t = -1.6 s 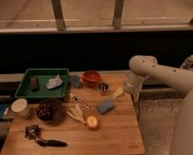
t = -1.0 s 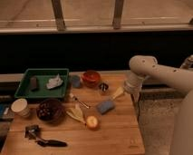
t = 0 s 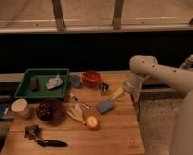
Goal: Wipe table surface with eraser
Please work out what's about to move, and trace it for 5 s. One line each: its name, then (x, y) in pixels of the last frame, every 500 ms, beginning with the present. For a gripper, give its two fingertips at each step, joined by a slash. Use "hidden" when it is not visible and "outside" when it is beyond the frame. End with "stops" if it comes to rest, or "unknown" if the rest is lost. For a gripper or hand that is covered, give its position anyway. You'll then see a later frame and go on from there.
robot's right gripper: (114, 101)/(132, 101) (113, 100)/(132, 99) (97, 94)/(115, 90) (76, 89)/(93, 81) (71, 89)/(88, 79) (76, 89)/(92, 79) (66, 84)/(80, 72) (52, 77)/(64, 64) (47, 75)/(59, 63) (44, 77)/(56, 63) (39, 78)/(49, 64)

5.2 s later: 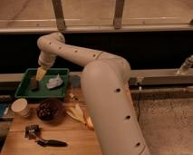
robot's right gripper: (38, 81)/(47, 66) (40, 86)/(51, 73) (39, 88)/(53, 75) (33, 87)/(47, 76) (31, 86)/(45, 76) (30, 87)/(44, 77) (27, 88)/(41, 78) (24, 91)/(38, 81) (24, 93)/(37, 83) (24, 94)/(37, 85) (27, 92)/(34, 87)

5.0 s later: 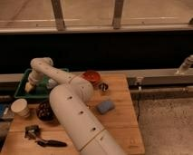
dark rectangular eraser: (33, 84) (32, 85) (32, 85) (31, 85) (31, 85) (31, 85) (31, 83) (30, 80) (33, 78) (42, 76) (56, 78)
robot's right gripper: (27, 92)/(34, 87) (30, 90)/(31, 89) (32, 90)/(33, 89) (32, 90)/(33, 89) (32, 90)/(33, 89) (32, 90)/(33, 89) (32, 89)/(33, 88) (33, 82)/(33, 82) (33, 82)/(34, 82) (46, 76)/(47, 76) (63, 76)/(64, 76)

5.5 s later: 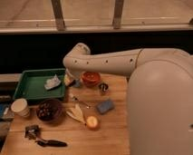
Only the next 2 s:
dark rectangular eraser: (70, 79) (72, 80) (81, 86) (87, 92) (88, 96)
robot's right gripper: (73, 81)/(74, 80) (73, 81)/(74, 80) (84, 87)/(85, 86) (92, 98)/(93, 97) (91, 99)/(92, 98)

